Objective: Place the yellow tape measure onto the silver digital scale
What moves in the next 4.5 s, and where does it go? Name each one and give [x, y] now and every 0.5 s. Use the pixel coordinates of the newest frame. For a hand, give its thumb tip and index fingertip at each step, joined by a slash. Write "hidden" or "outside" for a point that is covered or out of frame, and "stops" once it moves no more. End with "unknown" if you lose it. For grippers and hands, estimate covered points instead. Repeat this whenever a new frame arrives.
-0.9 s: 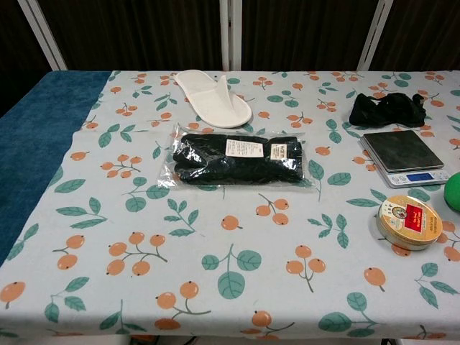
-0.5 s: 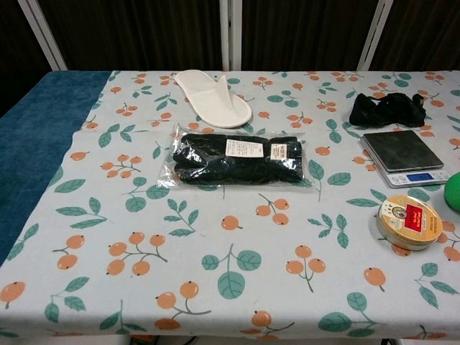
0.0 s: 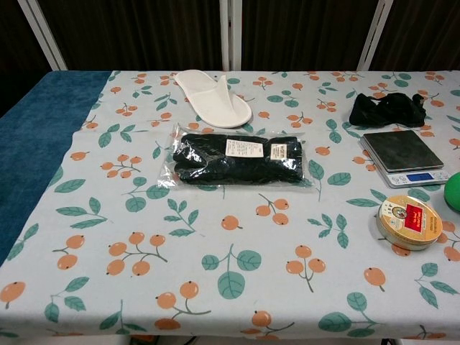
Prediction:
yellow tape measure: hidden hidden hidden hidden hidden hidden [425, 128] [415, 137] [410, 139] [410, 139]
right robot hand: outside outside outside outside outside outside [429, 146]/[401, 115] [425, 153]/[393, 109] [428, 154]/[390, 91] outside

